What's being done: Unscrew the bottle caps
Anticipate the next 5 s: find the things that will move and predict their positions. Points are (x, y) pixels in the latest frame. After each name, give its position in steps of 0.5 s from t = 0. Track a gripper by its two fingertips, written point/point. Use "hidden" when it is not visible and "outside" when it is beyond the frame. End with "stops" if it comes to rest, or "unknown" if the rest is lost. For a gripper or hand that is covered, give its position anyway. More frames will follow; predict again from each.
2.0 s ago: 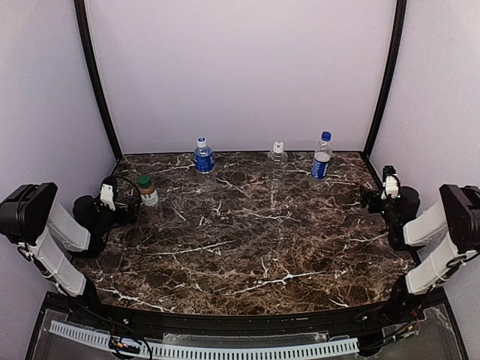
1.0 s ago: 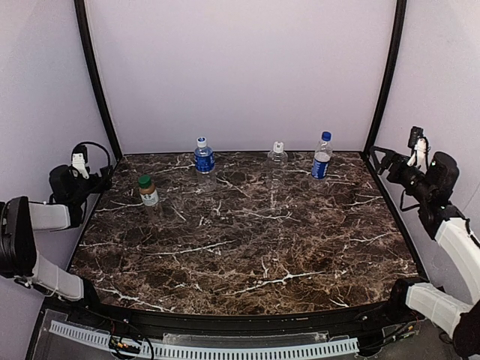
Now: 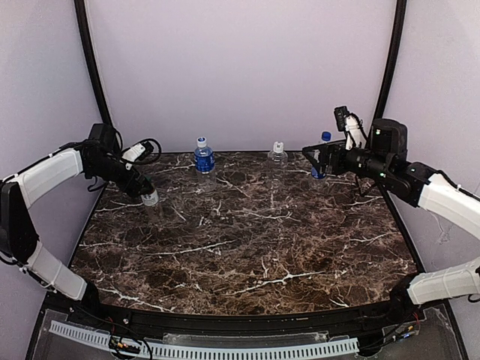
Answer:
glass coffee bottle with white label: (151, 201) (153, 202) (190, 222) (225, 238) (229, 224) (230, 224) (230, 224) (230, 224) (230, 224) (230, 224) (225, 224)
green bottle cap: (145, 181) (147, 182) (185, 201) (223, 214) (227, 203) (229, 203) (229, 203) (229, 203) hidden hidden hidden
robot's left gripper: (139, 175)/(152, 189) (147, 179)/(152, 183) (198, 199)/(199, 208) (228, 211)/(229, 221) (231, 201)/(233, 212) (230, 193)/(238, 219) (191, 163)/(203, 186) (137, 194)/(154, 218) (138, 214)/(159, 227) (134, 209)/(156, 221) (136, 210)/(158, 223)
robot's right gripper: (302, 151)/(325, 146) (300, 154)/(324, 147) (285, 158)/(309, 147) (268, 173)/(291, 155) (265, 173)/(288, 154) (267, 169)/(290, 152) (266, 154)/(279, 140) (208, 148)/(236, 140) (217, 209)/(243, 194) (215, 210)/(236, 198) (221, 208)/(233, 202)

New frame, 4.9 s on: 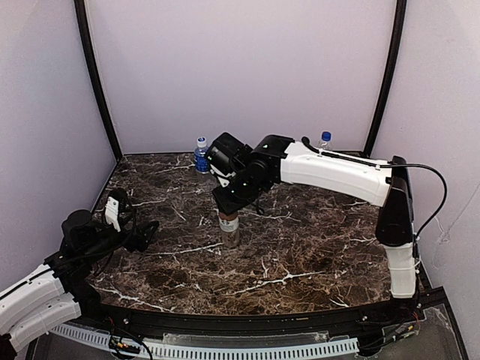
glass coffee bottle with white label: (229, 226) (193, 208) (166, 201) (157, 200) (151, 185) (150, 179) (151, 179) (151, 179) (152, 179) (153, 189) (155, 219)
green bottle cap: hidden (193, 177) (180, 176) (172, 174) (175, 178) (177, 178) (178, 177) (179, 177) (179, 178) (180, 188) (181, 221)
robot's left gripper: (136, 210)/(157, 222) (146, 210)/(164, 232) (155, 202)/(164, 229) (154, 203)/(161, 218) (141, 180)/(148, 198) (136, 165)/(142, 183) (136, 164)/(142, 181) (136, 163)/(142, 180) (136, 163)/(142, 180) (141, 171)/(146, 189) (153, 211)/(153, 231)
robot's right gripper: (221, 209)/(233, 203) (203, 201)/(214, 196) (170, 177)/(179, 174) (167, 176)/(175, 172) (168, 181)/(187, 177) (171, 179)/(183, 179) (173, 183)/(183, 183) (174, 186)/(185, 186) (175, 181)/(182, 181) (176, 191)/(183, 190) (168, 220)/(168, 217)

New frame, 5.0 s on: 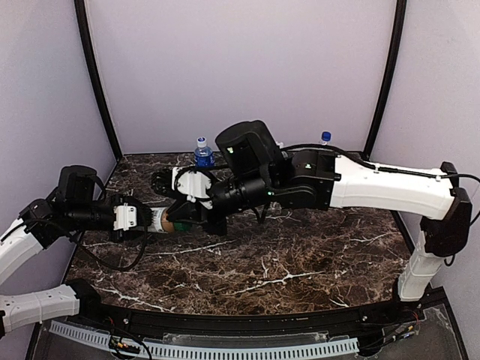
glass coffee bottle with white label: (155, 220) (157, 211) (152, 168) (152, 166) (152, 166) (151, 178) (152, 202) (153, 221) (158, 205) (153, 181) (153, 178)
green bottle cap: (181, 222) (184, 208) (180, 168) (179, 166) (180, 166) (178, 177) hidden (180, 224) (183, 202) (180, 175) (179, 173)
robot's left gripper: (153, 209)/(153, 229) (152, 202)/(155, 222) (135, 150)/(143, 167) (132, 146)/(140, 162) (133, 147)/(140, 163) (136, 156)/(142, 173) (146, 191)/(150, 211) (152, 219)/(152, 239) (153, 201)/(156, 221) (141, 169)/(149, 187) (139, 164)/(147, 181)
robot's right gripper: (169, 219)/(169, 213) (177, 204)/(182, 178) (186, 159)/(207, 157) (178, 160)/(190, 162) (178, 169)/(183, 170) (174, 179)/(181, 176) (178, 213)/(180, 196) (185, 232)/(177, 218) (182, 240)/(170, 195) (174, 184)/(194, 153) (173, 164)/(188, 162)

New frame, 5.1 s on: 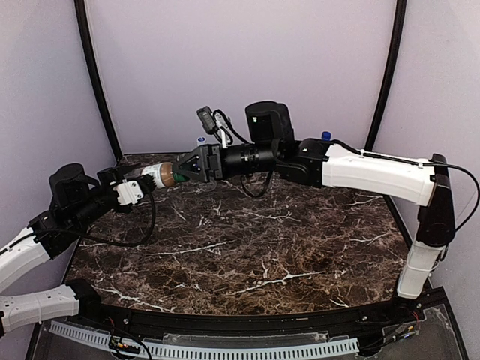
glass coffee bottle with white label: (153, 177) (153, 178) (153, 196) (154, 223) (157, 227) (149, 195) (134, 187) (130, 194) (132, 202) stops
green bottle cap: (179, 173) (180, 174) (180, 193) (181, 223) (196, 206) hidden (275, 245) (277, 259) stops
robot's left gripper: (139, 163)/(147, 181) (140, 165)/(148, 182) (147, 187)/(151, 207) (153, 224)/(153, 243) (155, 219)/(155, 239) (148, 205)/(155, 221) (141, 207)/(150, 216) (142, 211)/(150, 220) (148, 218)/(153, 230) stops
robot's right gripper: (174, 169)/(187, 168) (177, 174)/(184, 173) (176, 210)/(180, 194) (187, 240)/(177, 226) (197, 212)/(190, 197) (248, 180)/(256, 168) (270, 251)/(280, 245) (259, 258)/(283, 246) (165, 192)/(183, 172) (121, 187)/(133, 169) (121, 185)/(130, 173)

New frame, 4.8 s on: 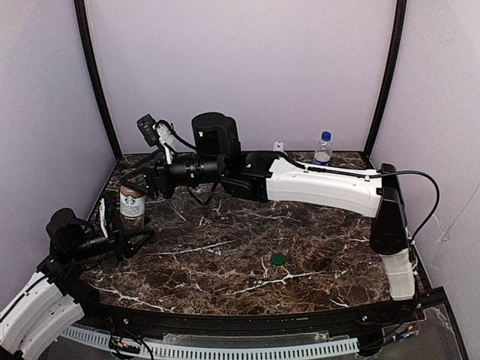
glass coffee bottle with white label: (133, 205) (133, 206) (232, 210) (331, 214) (379, 220) (382, 223) stops
clear Pepsi bottle with blue cap: (320, 162) (320, 162) (320, 162) (320, 162) (320, 162) (320, 162) (320, 162) (320, 162) (320, 162) (321, 162) (315, 153)
robot's left gripper: (149, 218)/(153, 230) (149, 219)/(153, 231) (146, 213)/(156, 235) (144, 212)/(155, 234) (144, 211)/(155, 234) (143, 211)/(155, 233) (143, 211)/(155, 233) (142, 210)/(154, 231) (111, 203)/(137, 210) (112, 203)/(137, 211) (115, 203)/(140, 212)
robot's right gripper: (121, 184)/(129, 173) (123, 186)/(130, 178) (183, 178)/(191, 171) (349, 181)/(361, 183) (383, 197)/(394, 200) (385, 196)/(400, 201) (378, 193)/(406, 202) (357, 137)/(387, 139) (319, 123)/(342, 123) (318, 137)/(333, 136) (324, 137)/(332, 136)

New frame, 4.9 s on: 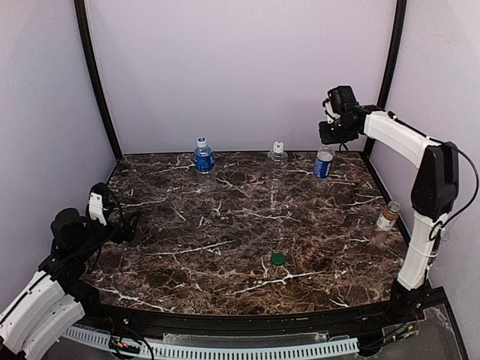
clear Pepsi bottle with blue cap: (323, 161) (261, 99) (153, 176) (138, 195) (133, 187) (128, 178) (126, 174) (128, 177) (131, 195) (133, 220) (135, 227)
robot's left gripper: (114, 203)/(139, 212) (129, 205)/(149, 220) (127, 181)/(142, 214) (139, 197)/(147, 220) (139, 201)/(145, 217) (111, 165)/(117, 179) (111, 160)/(116, 173) (113, 162)/(118, 174) (122, 182)/(126, 197) (135, 219)/(136, 234) (135, 226)/(136, 240)
robot's right gripper: (323, 137)/(332, 136) (272, 76)/(282, 72) (153, 150)/(161, 141) (139, 170)/(146, 162) (142, 184)/(161, 165) (169, 170)/(187, 169) (159, 174)/(172, 176) (160, 173)/(164, 174) (163, 196)/(167, 192) (168, 230)/(165, 216) (170, 234)/(164, 224)

